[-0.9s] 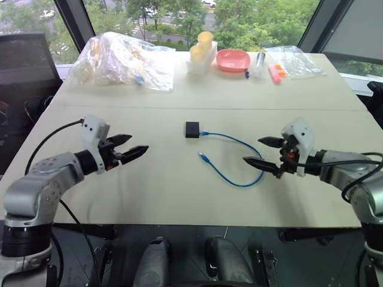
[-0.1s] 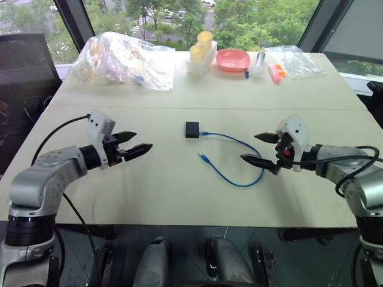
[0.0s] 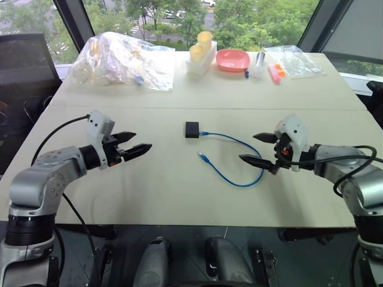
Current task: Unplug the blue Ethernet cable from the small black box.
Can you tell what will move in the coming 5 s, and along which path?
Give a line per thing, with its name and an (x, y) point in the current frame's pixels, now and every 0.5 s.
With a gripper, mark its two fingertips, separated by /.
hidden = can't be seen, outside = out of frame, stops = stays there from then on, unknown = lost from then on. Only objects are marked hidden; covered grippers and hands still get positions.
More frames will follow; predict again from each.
small black box: (192, 130) (188, 130) (186, 112) (186, 81) (177, 88) (176, 93) (173, 93) (167, 90) (162, 88) (161, 92) (159, 92)
blue Ethernet cable: (233, 158) (229, 158) (228, 147) (226, 129) (223, 129) (223, 130) (222, 131) (219, 131) (217, 130) stops
left gripper: (136, 133)/(153, 145) (128, 132)/(141, 147) (128, 123)/(139, 136) (135, 104)/(146, 111) (164, 86)/(173, 91) (173, 81)/(181, 85) (169, 79)/(177, 83) (163, 75)/(171, 79) (157, 71)/(165, 74) (156, 76)/(164, 79) (155, 76)/(163, 79)
right gripper: (253, 136)/(238, 156) (208, 118)/(200, 138) (201, 109)/(196, 122) (200, 85)/(199, 90) (193, 91)/(193, 95) (191, 96)/(191, 99) (188, 97)/(186, 100) (182, 95)/(179, 98) (177, 94)/(171, 96) (175, 99)/(170, 102) (175, 99)/(172, 100)

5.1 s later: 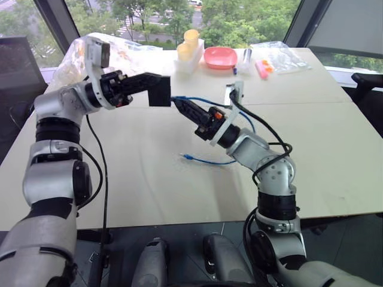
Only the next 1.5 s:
small black box: (159, 91) (159, 90) (159, 88) (169, 94)
blue Ethernet cable: (216, 130) (216, 133) (235, 142) (242, 152)
left gripper: (155, 75)/(163, 78) (154, 74)/(162, 75) (154, 72)/(162, 75) (166, 81)/(173, 83)
right gripper: (175, 98)/(172, 99) (175, 96)/(172, 97) (210, 101)/(207, 103) (223, 117)/(221, 119)

